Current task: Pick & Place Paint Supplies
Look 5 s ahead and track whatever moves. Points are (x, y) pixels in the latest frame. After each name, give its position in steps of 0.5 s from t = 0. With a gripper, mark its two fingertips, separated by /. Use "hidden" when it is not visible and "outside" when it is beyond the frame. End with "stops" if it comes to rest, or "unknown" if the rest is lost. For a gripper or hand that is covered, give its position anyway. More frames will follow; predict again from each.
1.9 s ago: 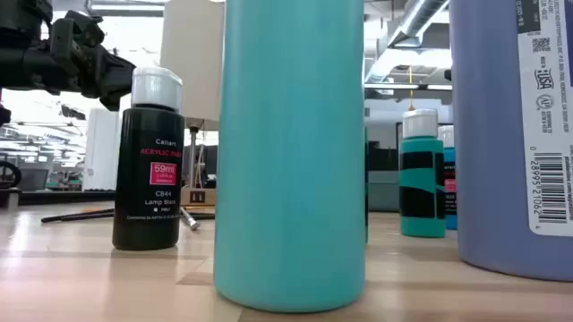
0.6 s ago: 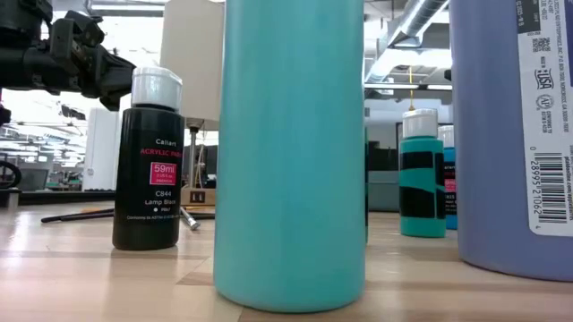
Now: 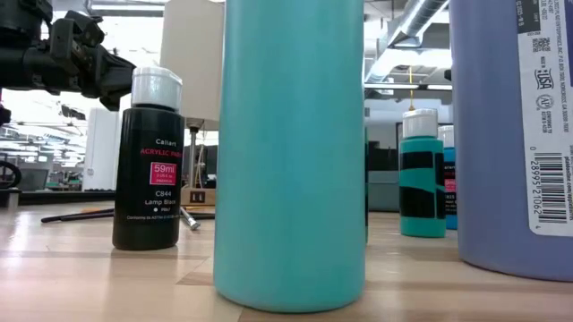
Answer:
robot's left gripper: (157, 80)/(157, 79) (157, 79)/(157, 78) (158, 76)/(157, 75) (157, 61)/(157, 60) (157, 48)/(156, 48) (166, 60)/(166, 60) (173, 71)/(173, 68) stops
robot's right gripper: (451, 69)/(445, 77) (451, 70)/(445, 76) (452, 68)/(445, 76) (452, 64)/(445, 72) (452, 64)/(445, 73) (452, 64)/(445, 73) (452, 64)/(445, 72) (453, 49)/(446, 58) (445, 59)/(441, 68) (433, 76)/(435, 81) (431, 97)/(438, 100)

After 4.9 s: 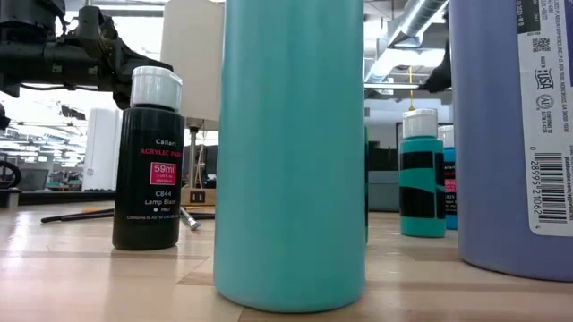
robot's right gripper: (425, 91)/(430, 93) (438, 116)/(448, 125) (441, 147)/(449, 150) (438, 150)/(447, 153) (437, 150)/(445, 154) (441, 172)/(447, 172) (442, 163)/(445, 164) (435, 156)/(438, 157) (405, 98)/(410, 100) (384, 93)/(389, 95) (351, 135)/(356, 136)

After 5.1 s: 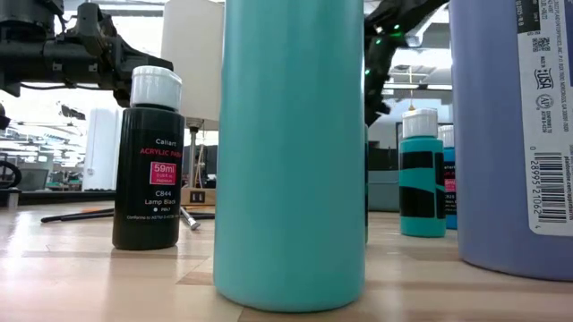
robot's right gripper: (346, 140)/(350, 141) (338, 159)/(343, 159) (335, 159)/(340, 160) (337, 164)/(342, 165) (336, 164)/(341, 164) (335, 163)/(340, 164) (335, 163)/(340, 164) (335, 164)/(341, 164) (333, 172)/(339, 173) stops

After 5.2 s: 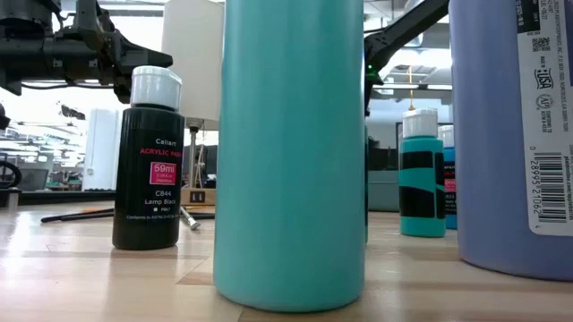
blue paint bottle with black bands: hidden hidden hidden hidden hidden hidden hidden hidden hidden (390, 127) (362, 129)
robot's right gripper: (332, 174)/(342, 174) (327, 162)/(337, 163) (363, 142)/(371, 143) (419, 125)/(431, 130) (424, 126)/(431, 133) (435, 146)/(439, 151) (442, 159)/(444, 162) (441, 159)/(442, 160) (434, 142)/(434, 143) (385, 94)/(387, 96) (371, 113)/(375, 115)

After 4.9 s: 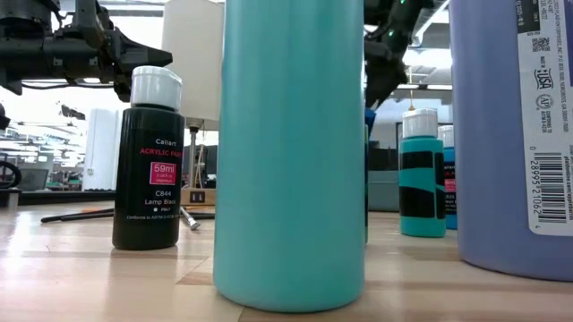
blue paint bottle with black bands: (363, 125) (362, 148) hidden hidden hidden hidden hidden hidden hidden hidden hidden
robot's right gripper: (368, 109)/(372, 110) (366, 147)/(369, 148) (359, 153)/(363, 154) (359, 163)/(363, 164) (357, 165)/(361, 166) (355, 164)/(359, 165) (355, 170)/(359, 170) (356, 169)/(360, 169) (353, 169)/(359, 170) (359, 154)/(367, 156) (413, 115)/(421, 121)

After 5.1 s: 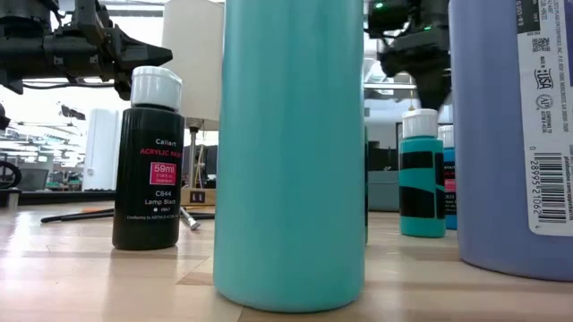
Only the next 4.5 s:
red paint bottle with black bands: hidden hidden hidden hidden hidden hidden (390, 129) (377, 158) (373, 167) (370, 176)
robot's right gripper: (426, 117)/(433, 123) (475, 121)/(481, 131) (506, 134)/(506, 142) (509, 145)/(508, 150) (516, 156)/(514, 158) (453, 109)/(453, 113) (385, 104)/(388, 106) (379, 153)/(382, 154) (376, 159)/(379, 159) (371, 163)/(374, 163)

